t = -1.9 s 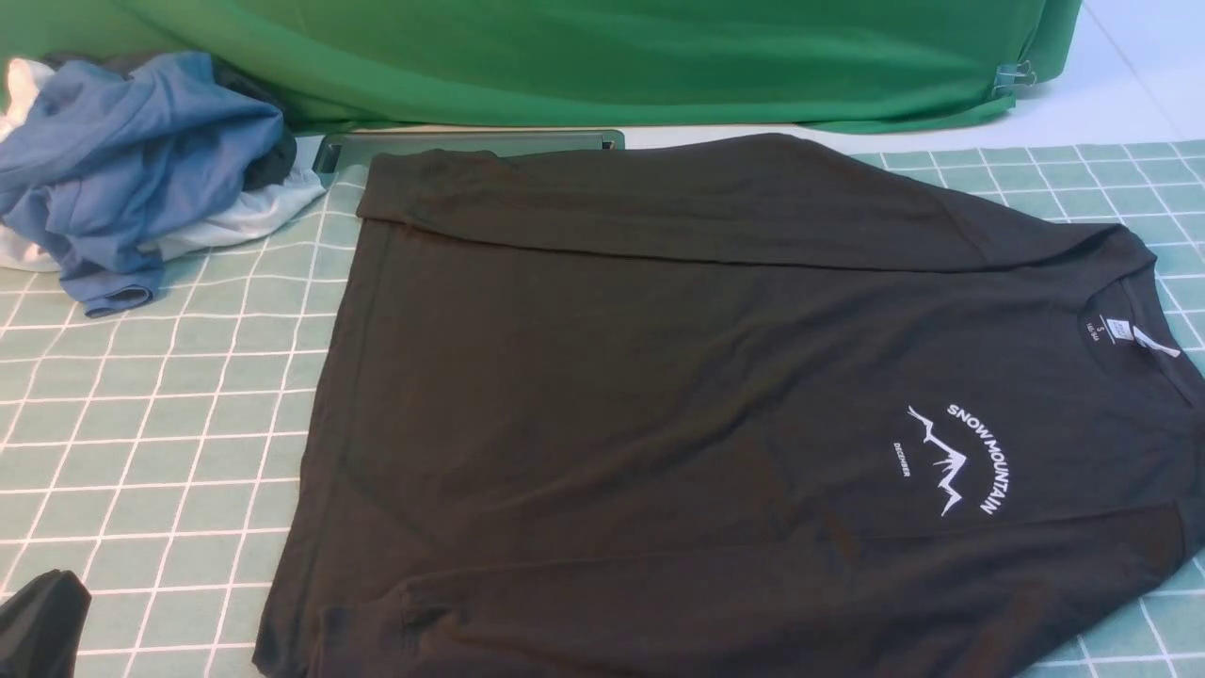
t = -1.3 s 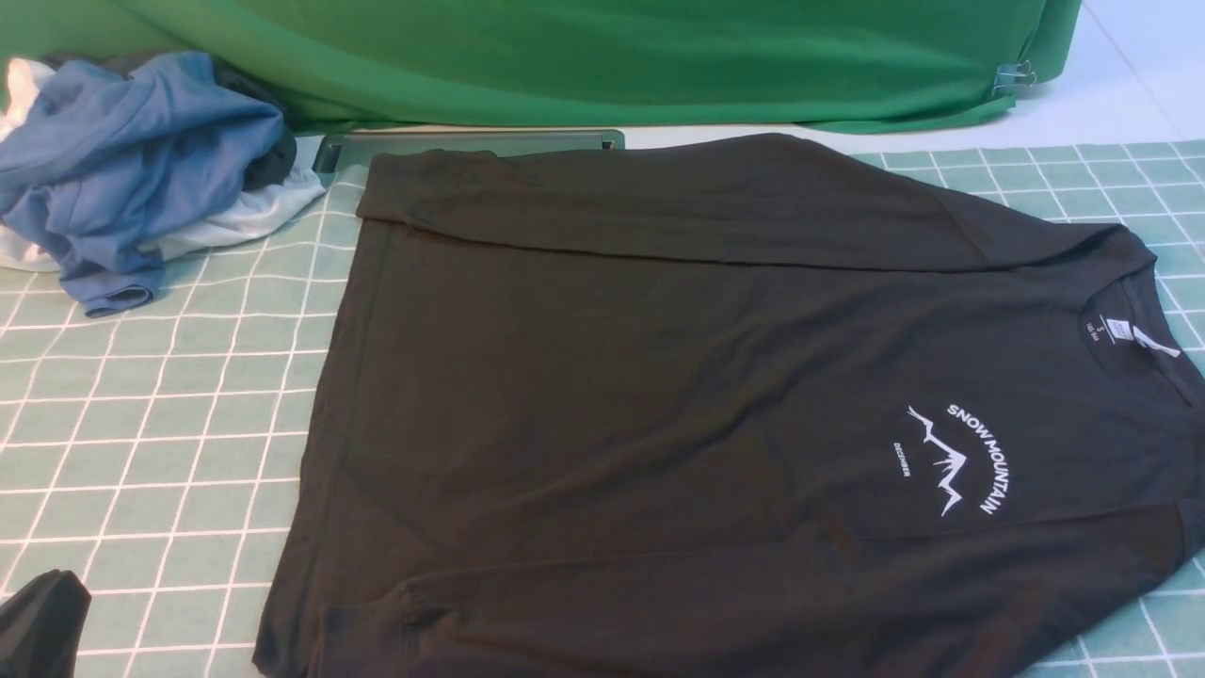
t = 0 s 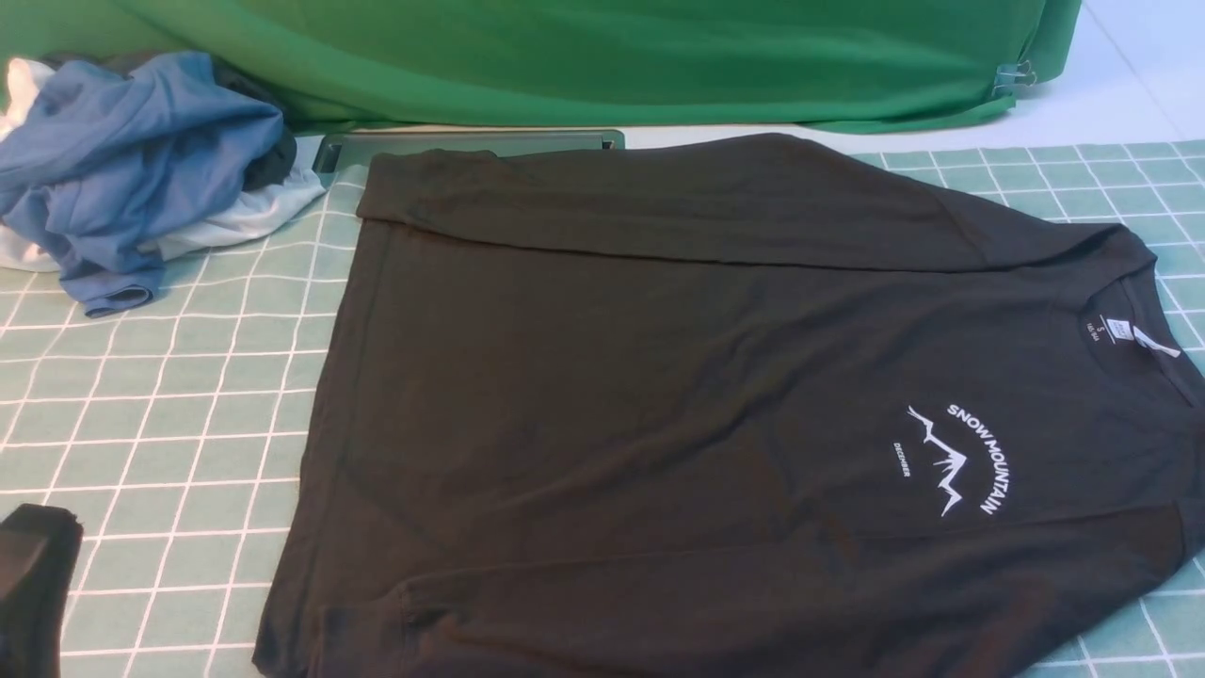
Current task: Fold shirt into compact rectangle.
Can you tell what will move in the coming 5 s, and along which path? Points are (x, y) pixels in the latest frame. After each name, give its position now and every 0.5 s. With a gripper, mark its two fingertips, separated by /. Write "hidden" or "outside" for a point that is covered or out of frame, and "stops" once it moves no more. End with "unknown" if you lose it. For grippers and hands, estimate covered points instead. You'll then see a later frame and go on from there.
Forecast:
dark long-sleeve shirt: (719, 426) (719, 426) (719, 426) (719, 426) (719, 426) (719, 426) (717, 421) (712, 411) (689, 390) stops
robot's left gripper: (55, 527)/(53, 525) (31, 522)/(30, 520) (114, 395)/(116, 393) outside (325, 611)/(375, 601) (328, 634)/(385, 624) (350, 618)/(356, 617) (362, 308)/(368, 306) (347, 267)/(352, 265) (334, 209)/(383, 189) (337, 223)/(379, 191)

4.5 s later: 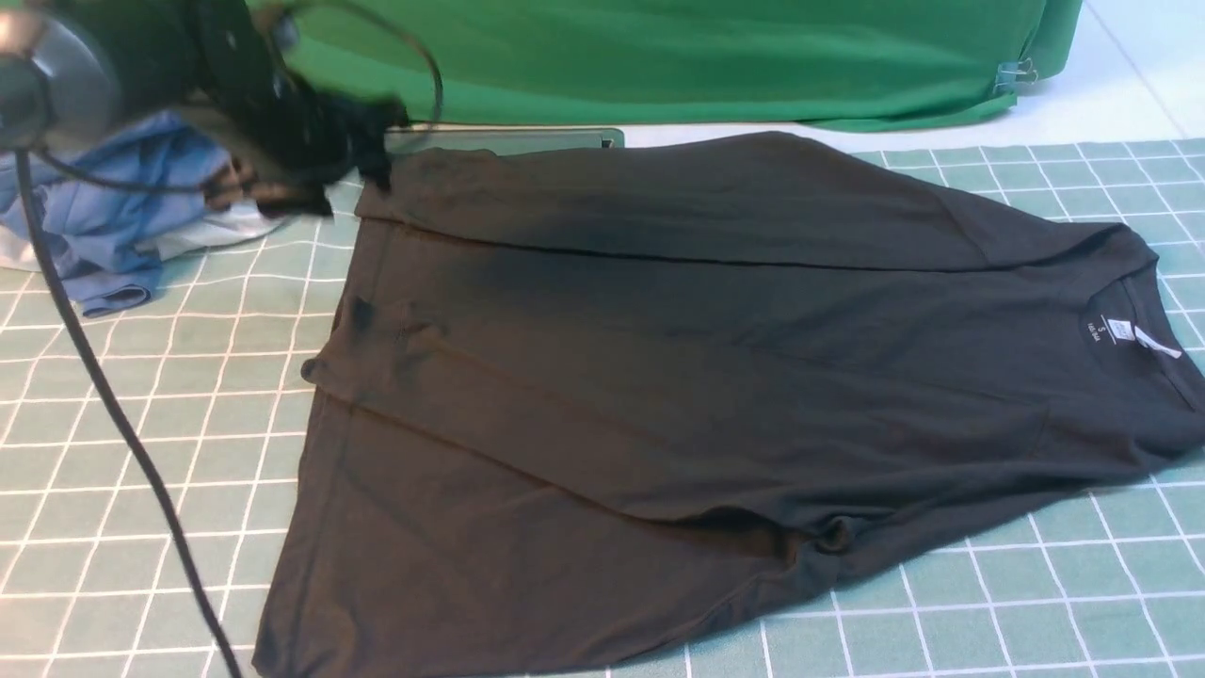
robot's left gripper: (334, 209)/(383, 189) (337, 223)/(379, 191) (328, 221)/(362, 189) (347, 210)/(377, 184) (376, 206)/(379, 203) (378, 126)/(381, 123) (379, 99)/(382, 96) (350, 180)/(355, 177) (328, 402)/(332, 400) (292, 326)/(341, 301) (313, 320)/(340, 310)

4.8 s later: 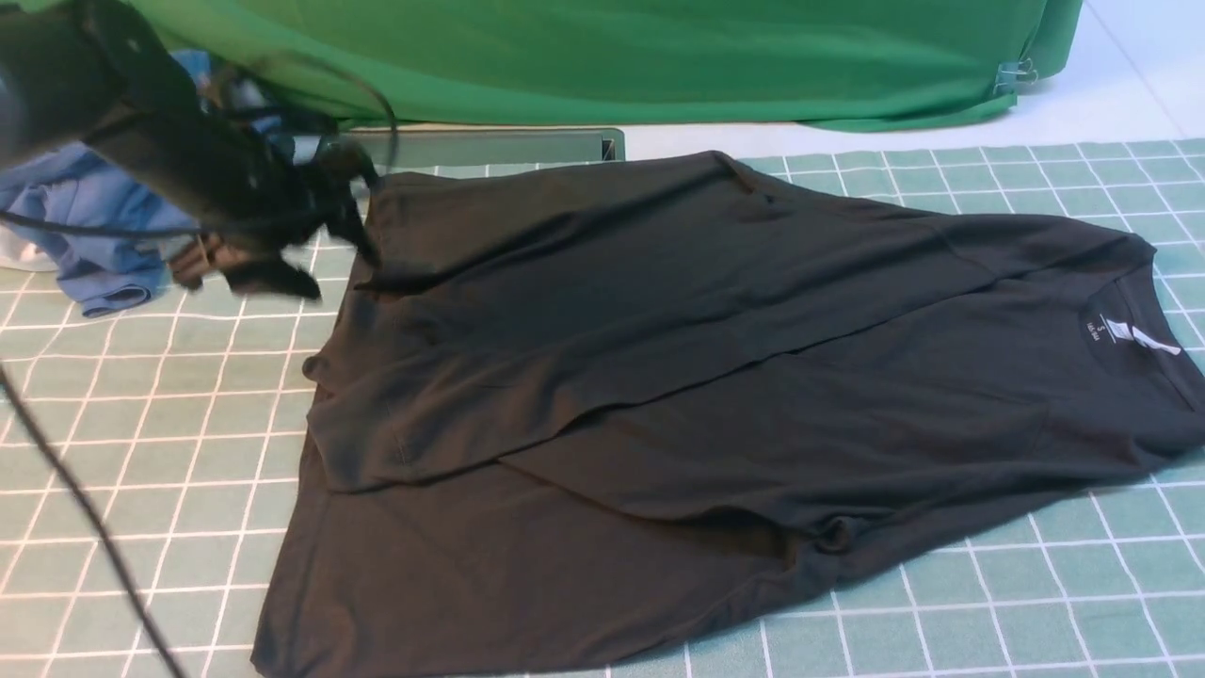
robot's left gripper: (321, 288)/(370, 261) (297, 366)/(299, 366) outside/(274, 668) (241, 673)/(290, 661) (252, 667)/(307, 655) outside/(318, 674) (262, 676)/(268, 675) (227, 642)/(233, 640) stops
robot's right gripper: outside outside outside outside outside outside (946, 590)/(983, 559) (855, 589)/(894, 557) (841, 628)/(881, 557) (806, 619)/(838, 557) (801, 606)/(828, 552)

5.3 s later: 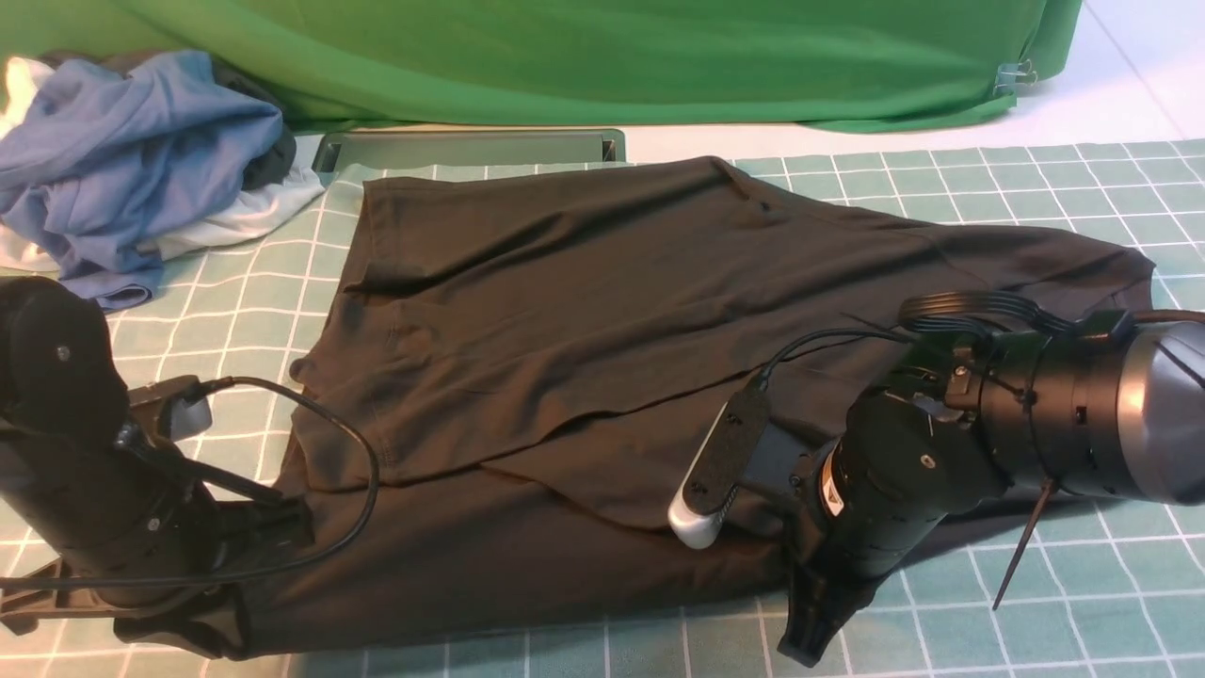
dark long-sleeve shirt: (678, 403) (712, 480) (726, 459) (730, 390) (730, 365) (730, 364) (730, 362) stops
robot's left gripper: (225, 638)/(230, 637) outside (244, 538)/(250, 535) (355, 261)/(358, 258) (400, 280)/(403, 277) (362, 246)/(399, 221) (297, 175)/(353, 151) (320, 171)/(331, 167) stops
robot's right gripper: (808, 585)/(813, 573) outside (902, 570)/(907, 565) (852, 315)/(857, 312) (817, 257)/(824, 252) (824, 240)/(852, 220) outside outside outside outside outside

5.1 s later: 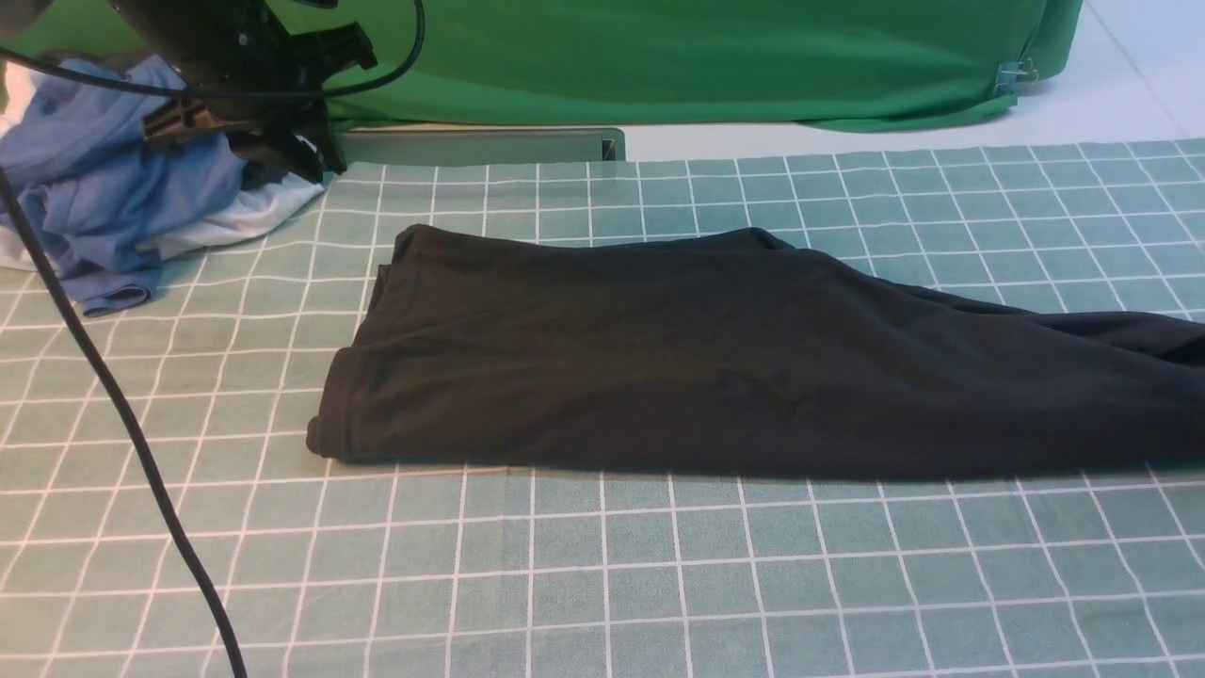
dark long-sleeve shirt: (740, 362) (743, 358) (747, 355) (752, 353) (753, 352) (759, 352) (802, 352) (826, 350) (795, 347) (692, 356) (687, 356)
robot's left gripper: (321, 168)/(335, 163) (321, 166)/(335, 160) (321, 165)/(335, 160) (321, 160)/(336, 154) (311, 165)/(346, 150) (310, 169)/(346, 154) (330, 168)/(352, 159) (394, 298)/(396, 297) (284, 228)/(286, 227) (252, 253)/(254, 251) (279, 281)/(281, 280)
robot's right gripper: outside outside outside (1201, 328)/outside outside (1179, 354)/outside outside outside (949, 169)/(955, 170) (510, 253)/(528, 254) (653, 270)/(732, 264)

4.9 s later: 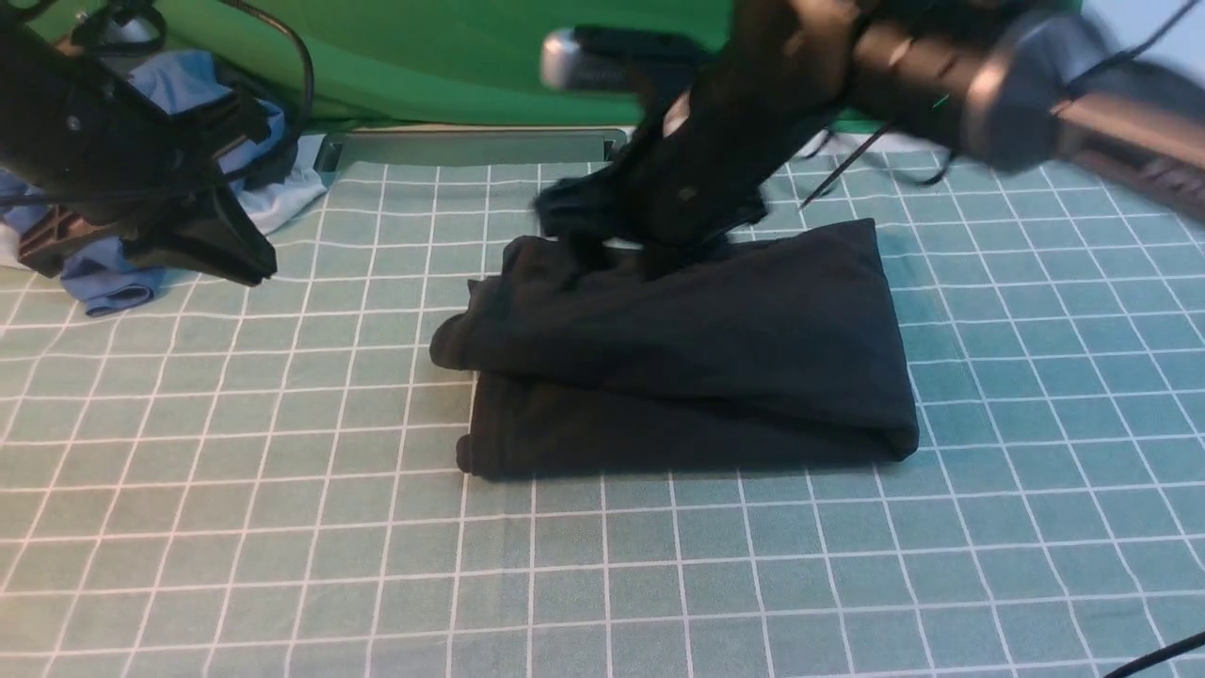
dark long-sleeve shirt: (687, 356) (687, 356) (701, 370) (727, 395) (727, 395) (725, 400) (718, 414) (710, 424) stops
robot's left gripper: (259, 265)/(262, 264) (425, 439)/(449, 429) (478, 473)/(529, 456) (482, 522)/(484, 522) (506, 435)/(536, 429) (523, 476)/(561, 470) (507, 541)/(522, 538) (495, 500)/(532, 493) (477, 328)/(551, 316) (513, 247)/(544, 241) (521, 235)/(541, 232)
robot's right gripper: (551, 274)/(631, 272) (851, 400)/(927, 386) (858, 446)/(902, 436) (921, 510)/(938, 505) (921, 511)/(940, 505) (920, 511)/(943, 504) (927, 503)/(955, 493) (933, 506)/(981, 489) (1044, 350)/(1073, 338) outside outside

